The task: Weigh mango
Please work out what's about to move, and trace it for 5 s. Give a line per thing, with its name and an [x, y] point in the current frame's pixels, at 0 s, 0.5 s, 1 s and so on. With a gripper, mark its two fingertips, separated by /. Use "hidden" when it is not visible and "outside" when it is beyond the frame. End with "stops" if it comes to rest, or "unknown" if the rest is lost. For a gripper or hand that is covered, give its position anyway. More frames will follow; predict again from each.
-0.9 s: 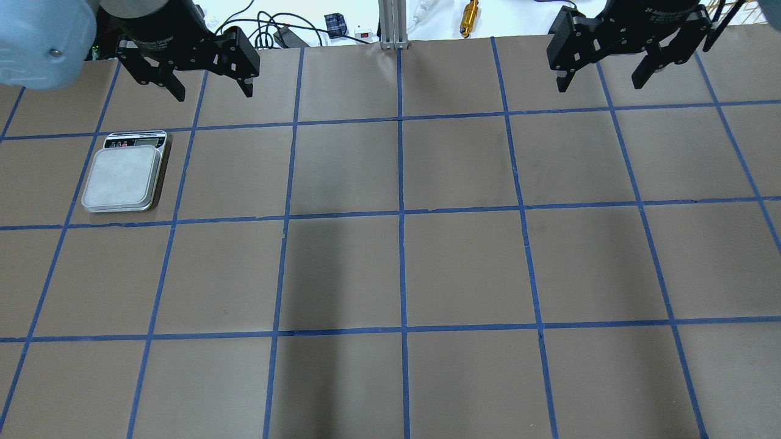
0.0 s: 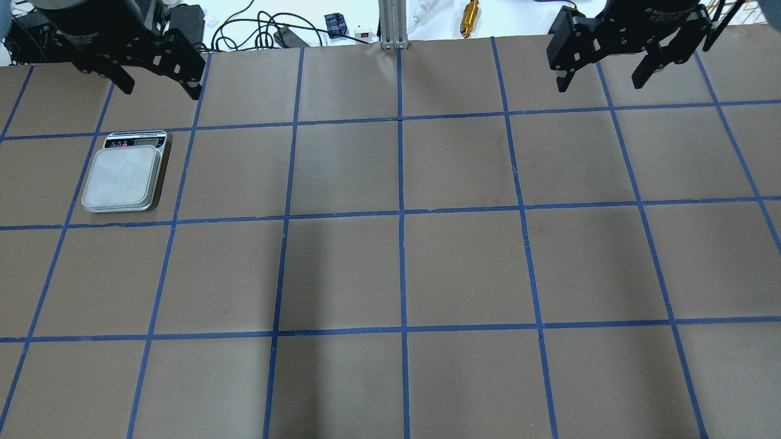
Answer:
red-yellow mango: hidden hidden hidden hidden hidden hidden hidden hidden hidden [32, 171] [63, 167]
left gripper: [128, 93]/[196, 99] outside outside outside outside outside outside outside outside [27, 151]/[26, 189] [59, 149]/[59, 185]

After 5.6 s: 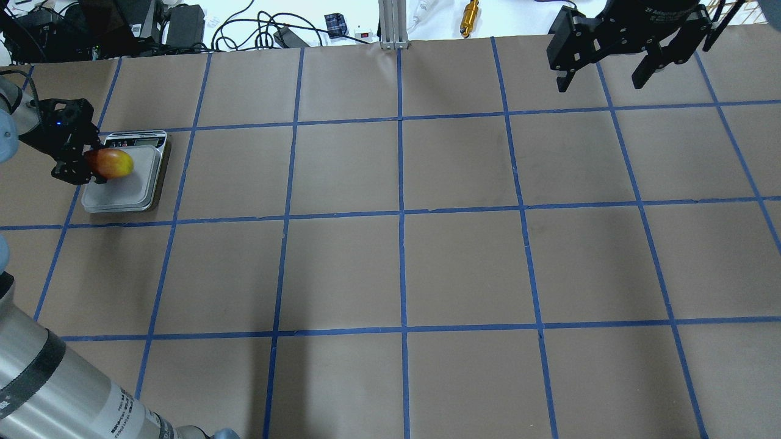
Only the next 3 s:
left gripper: [103, 146]/[103, 180] [104, 141]/[98, 178] [72, 123]/[75, 164] [39, 112]/[61, 151] [83, 133]/[128, 154] [148, 141]/[211, 146] [177, 138]/[246, 130]

